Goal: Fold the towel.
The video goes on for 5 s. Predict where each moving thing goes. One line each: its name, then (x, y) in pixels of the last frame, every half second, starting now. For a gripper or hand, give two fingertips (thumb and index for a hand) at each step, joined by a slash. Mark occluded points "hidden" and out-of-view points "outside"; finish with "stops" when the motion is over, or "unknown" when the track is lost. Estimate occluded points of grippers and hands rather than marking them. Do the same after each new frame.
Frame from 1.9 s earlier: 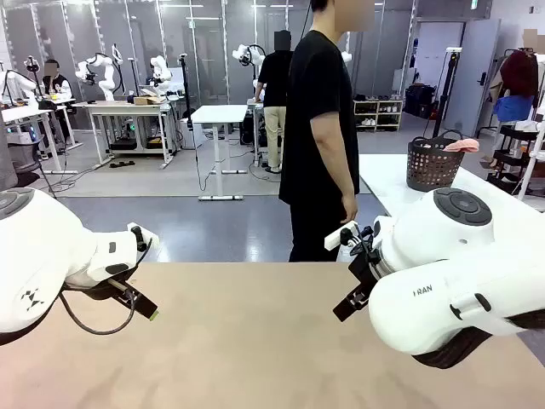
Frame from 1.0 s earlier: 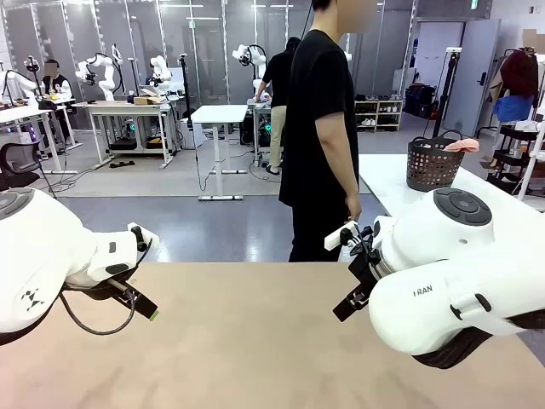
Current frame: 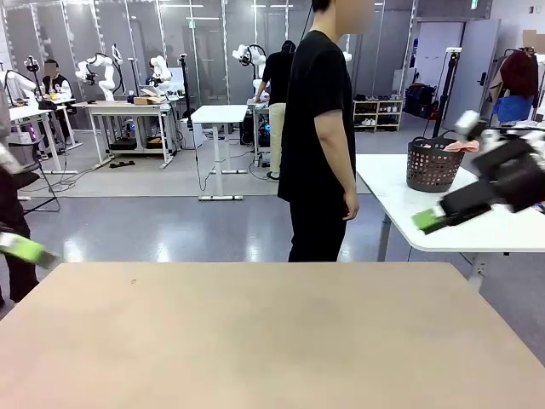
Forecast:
black perforated basket: (434, 164) (434, 164) (434, 164) (434, 164) (434, 164) (424, 163) (381, 170) (337, 176) (314, 190) (331, 217) (362, 241)
pink towel: (445, 158) (445, 158) (445, 158) (445, 158) (445, 158) (432, 157) (389, 159) (339, 162) (312, 172) (328, 203) (346, 244)
hand on the left: (356, 213)/(345, 220) (359, 211)/(347, 218) (360, 210)/(349, 216) (387, 183)/(384, 191) (414, 157)/(419, 167) (410, 150)/(418, 160) (367, 150)/(374, 157) (308, 149)/(314, 149) (281, 140)/(286, 130) (318, 177)/(317, 187) (340, 220)/(337, 233)
hand on the right: outside outside outside outside (355, 167)/(354, 177) (370, 153)/(369, 161) (379, 139)/(386, 146) (348, 140)/(360, 152) (344, 150)/(357, 166) (370, 174)/(383, 186) (394, 190)/(411, 204)
robot's left gripper: (34, 258)/(54, 265) outside outside outside outside outside stops
robot's right gripper: (423, 234)/(416, 226) (499, 260)/(509, 241) outside outside outside stops

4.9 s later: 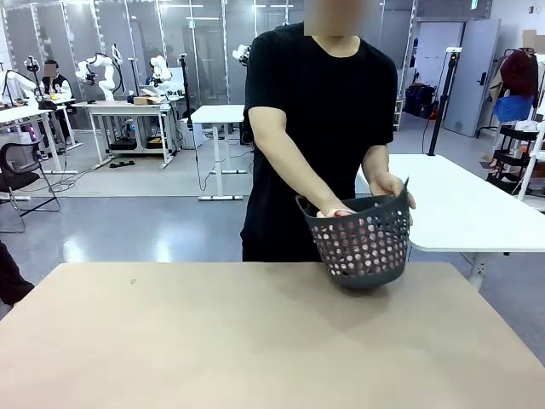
black perforated basket: (359, 239) (378, 246) (397, 253) (412, 259) stops
pink towel: (354, 239) (311, 263) (268, 288) (234, 304) (236, 290) (238, 276) (248, 258) (256, 254) (253, 262) (244, 259) (239, 255)
hand on the left: (350, 216)/(347, 228) (300, 235)/(293, 251) (251, 254)/(239, 274) (216, 260)/(201, 282) (238, 216)/(228, 232) (260, 172)/(255, 181) (244, 166)/(242, 173) (221, 178)/(224, 188) (184, 199)/(188, 208) (150, 196)/(157, 206) (132, 190)/(141, 202)
hand on the right: (397, 192)/(414, 205) (383, 184)/(399, 198) (368, 176)/(384, 190) (351, 172)/(365, 186) (321, 182)/(327, 195) (290, 192)/(289, 204) (314, 179)/(312, 191) (337, 157)/(333, 167) (325, 172)/(321, 182) (332, 176)/(327, 188) (343, 177)/(337, 190)

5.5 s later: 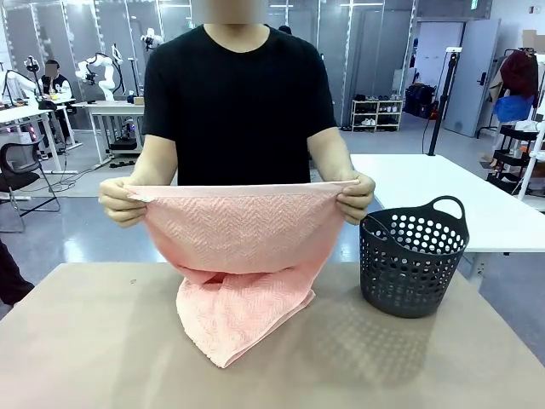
pink towel: (241, 256) (242, 249) (242, 246) (243, 245) (241, 245) (241, 244) (242, 243) stops
hand on the left: (135, 189)/(146, 204) (138, 172)/(139, 185) (139, 166)/(136, 178) (138, 163)/(134, 174) (135, 164)/(131, 176) (134, 162)/(131, 174) (132, 160)/(131, 173) (131, 160)/(130, 173) (129, 159)/(128, 173) (130, 158)/(128, 171) (131, 156)/(129, 168)
hand on the right: (350, 178)/(342, 191) (355, 173)/(347, 186) (358, 170)/(352, 182) (360, 170)/(354, 181) (361, 167)/(355, 178) (362, 165)/(357, 176) (363, 163)/(358, 173) (362, 161)/(360, 171) (362, 159)/(362, 169) stops
robot's left gripper: outside outside outside outside outside/(6, 55) (81, 128)/(99, 90) (122, 157)/(140, 124) (139, 175)/(156, 146) (151, 192)/(166, 166) (165, 200)/(169, 192) (165, 197)/(166, 196)
robot's right gripper: outside outside (543, 94)/outside (531, 94)/outside (484, 83)/(514, 116) (398, 109)/(411, 138) (367, 137)/(378, 164) (352, 148)/(361, 173) (335, 165)/(341, 191) (328, 192)/(330, 200) (331, 196)/(331, 197)

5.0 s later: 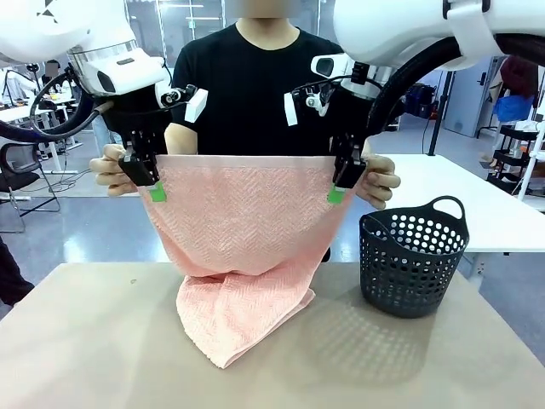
pink towel: (244, 239) (244, 242) (244, 243) (245, 243) (252, 247) (249, 224) (248, 232) (247, 224) (246, 208) (251, 217) (248, 212)
hand on the left: (131, 156)/(129, 168) (131, 157)/(129, 169) (122, 163)/(114, 171) (153, 254)/(153, 274) (196, 255)/(196, 276) (200, 172)/(204, 188) (209, 194)/(214, 207) (218, 158)/(219, 171) (225, 109)/(227, 121) (210, 146)/(211, 156) (182, 140)/(183, 149)
hand on the right: (362, 156)/(361, 167) (363, 154)/(363, 164) (364, 160)/(367, 171) (337, 227)/(333, 242) (305, 246)/(298, 262) (289, 231)/(280, 245) (277, 219)/(268, 232) (274, 197)/(265, 209) (277, 175)/(269, 185) (286, 142)/(275, 150) (300, 147)/(290, 155)

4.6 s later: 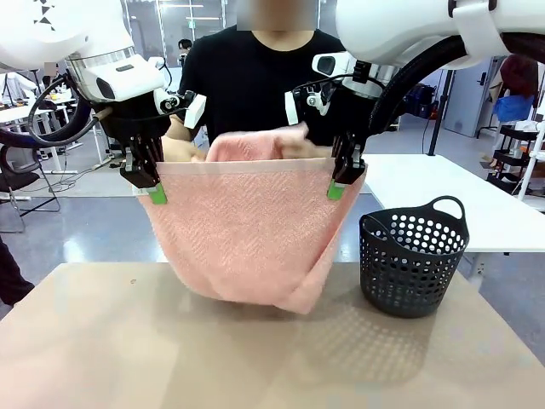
pink towel: (252, 220) (247, 210) (245, 210) (253, 210) (251, 199) (247, 193) (242, 188) (238, 181) (232, 176) (244, 208) (244, 213)
hand on the left: (206, 156)/(206, 166) (176, 136)/(178, 145) (175, 122)/(182, 130) (258, 113)/(264, 126) (252, 79)/(260, 88) (226, 63)/(233, 72) (199, 46)/(206, 56) (189, 40)/(197, 54) (168, 39)/(171, 49) (227, 77)/(232, 90) (189, 101)/(189, 114)
hand on the right: (287, 135)/(276, 142) (303, 150)/(293, 159) (279, 120)/(267, 128) (272, 103)/(261, 110) (285, 256)/(278, 278) (305, 255)/(298, 273) (324, 255)/(317, 268) (334, 212)/(332, 222) (332, 216)/(324, 230) (267, 110)/(260, 124) (295, 118)/(286, 135)

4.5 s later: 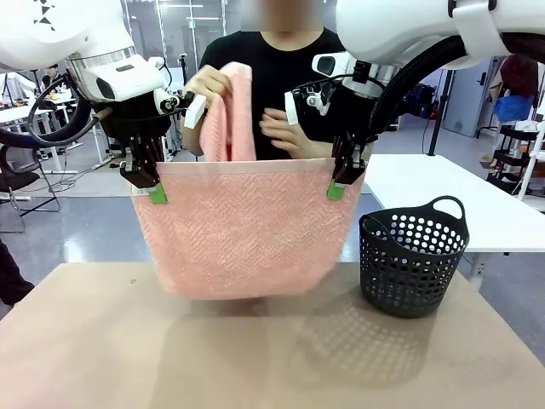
pink towel: (244, 208) (244, 213) (244, 218) (243, 229) (241, 237) (240, 238) (240, 238) stops
hand on the left: (227, 77)/(232, 90) (189, 101)/(189, 114) (151, 125)/(146, 138) (130, 151)/(125, 161) (131, 160)/(130, 171) (132, 162)/(132, 174) (136, 162)/(135, 174) (139, 161)/(138, 174) (142, 160)/(141, 174) (142, 157)/(140, 172) (139, 154)/(138, 168)
hand on the right: (267, 110)/(260, 124) (295, 118)/(286, 135) (323, 126)/(313, 146) (355, 153)/(360, 172) (358, 162)/(357, 176) (356, 163)/(351, 176) (356, 162)/(350, 177) (355, 161)/(348, 177) (355, 160)/(346, 177) (358, 158)/(349, 176) (360, 155)/(353, 171)
robot's left gripper: (163, 202)/(163, 201) (163, 202)/(163, 201) (163, 202)/(163, 201) (163, 202)/(163, 201) (163, 202)/(163, 201) (163, 202)/(163, 201) (163, 202)/(163, 201) (157, 208)/(168, 189) (143, 178)/(155, 149) (136, 175)/(149, 136) (143, 178)/(155, 141)
robot's right gripper: (332, 196)/(332, 197) (332, 196)/(332, 197) (332, 196)/(332, 197) (332, 196)/(332, 197) (332, 196)/(332, 197) (332, 196)/(332, 197) (332, 196)/(332, 197) (331, 181)/(336, 203) (348, 136)/(352, 169) (351, 131)/(356, 169) (342, 134)/(348, 171)

